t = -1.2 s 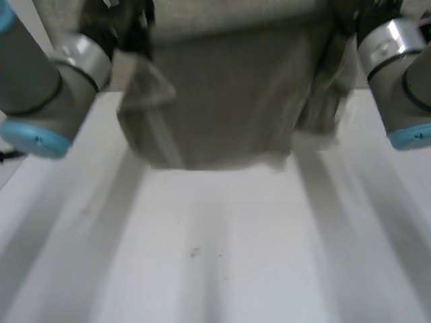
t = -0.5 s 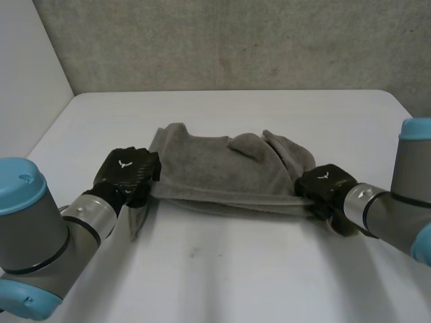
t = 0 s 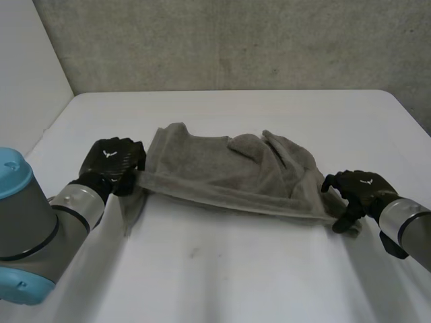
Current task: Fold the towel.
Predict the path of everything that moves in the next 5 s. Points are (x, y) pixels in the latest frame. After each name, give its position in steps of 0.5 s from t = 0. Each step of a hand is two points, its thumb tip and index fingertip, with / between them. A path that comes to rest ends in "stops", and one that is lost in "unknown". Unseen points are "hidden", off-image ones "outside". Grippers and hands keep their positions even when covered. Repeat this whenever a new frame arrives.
grey towel: (230, 178) (231, 178) (238, 178) (243, 178) (243, 176) (247, 180) (254, 191) (248, 68) (246, 98) (246, 175) (245, 194)
left robot hand: (133, 183)/(142, 168) (131, 186)/(139, 173) (150, 211)/(163, 182) (161, 227)/(177, 190) (152, 223)/(166, 195) (140, 209)/(152, 188) (124, 178)/(136, 165) outside outside (96, 229)/(112, 211) (116, 189)/(129, 175)
right robot hand: (337, 229)/(325, 189) (347, 207)/(338, 190) (369, 188)/(361, 176) (386, 175)/(378, 164) (393, 173)/(385, 162) (399, 170)/(389, 161) (404, 167)/(391, 160) outside outside (408, 207)/(391, 196) (375, 172)/(362, 159)

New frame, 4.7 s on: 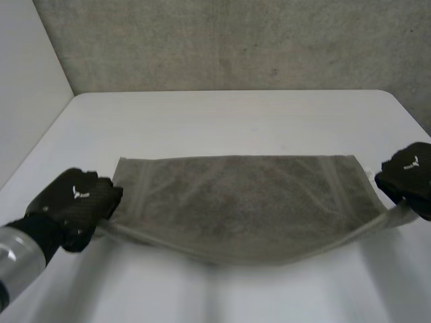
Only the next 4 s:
grey towel: (246, 206) (244, 186) (243, 187) (242, 187) (242, 187) (290, 194) (232, 199) (232, 199) (221, 201)
left robot hand: (96, 229)/(112, 211) (129, 163)/(140, 151) (129, 181)/(152, 138) (127, 207)/(150, 145) (125, 204)/(147, 142) (125, 204)/(145, 141) (124, 203)/(145, 139) (131, 203)/(153, 138) (131, 197)/(154, 131)
right robot hand: (408, 207)/(391, 196) (354, 148)/(343, 134) (360, 162)/(338, 117) (374, 214)/(356, 182) (374, 205)/(359, 188) (430, 161)/(424, 145) (183, 218)/(171, 203) (269, 223)/(254, 204) (244, 202)/(231, 182)

